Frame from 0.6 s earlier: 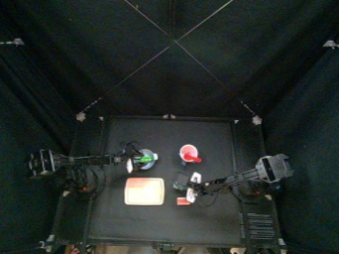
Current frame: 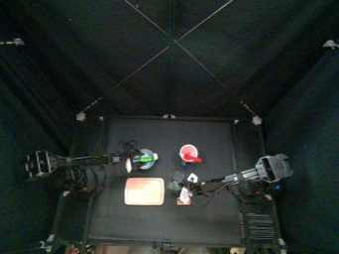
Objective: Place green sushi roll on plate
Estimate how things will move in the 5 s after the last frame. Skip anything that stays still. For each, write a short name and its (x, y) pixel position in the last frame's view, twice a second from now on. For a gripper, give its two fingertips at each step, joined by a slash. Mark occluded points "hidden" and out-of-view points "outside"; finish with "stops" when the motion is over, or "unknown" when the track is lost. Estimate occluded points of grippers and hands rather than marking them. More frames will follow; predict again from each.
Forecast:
green sushi roll: (174, 186) (170, 184) (166, 182) (162, 184) (158, 186) (157, 186) stops
robot's left gripper: (146, 154)/(148, 164) (142, 154)/(144, 165) (137, 154)/(139, 165) stops
robot's right gripper: (176, 193)/(179, 184) (171, 192)/(178, 185) (162, 186)/(171, 183) (157, 188)/(166, 188) (153, 190)/(161, 191) (153, 190)/(161, 191) (151, 190)/(161, 191) (149, 192)/(159, 193) stops

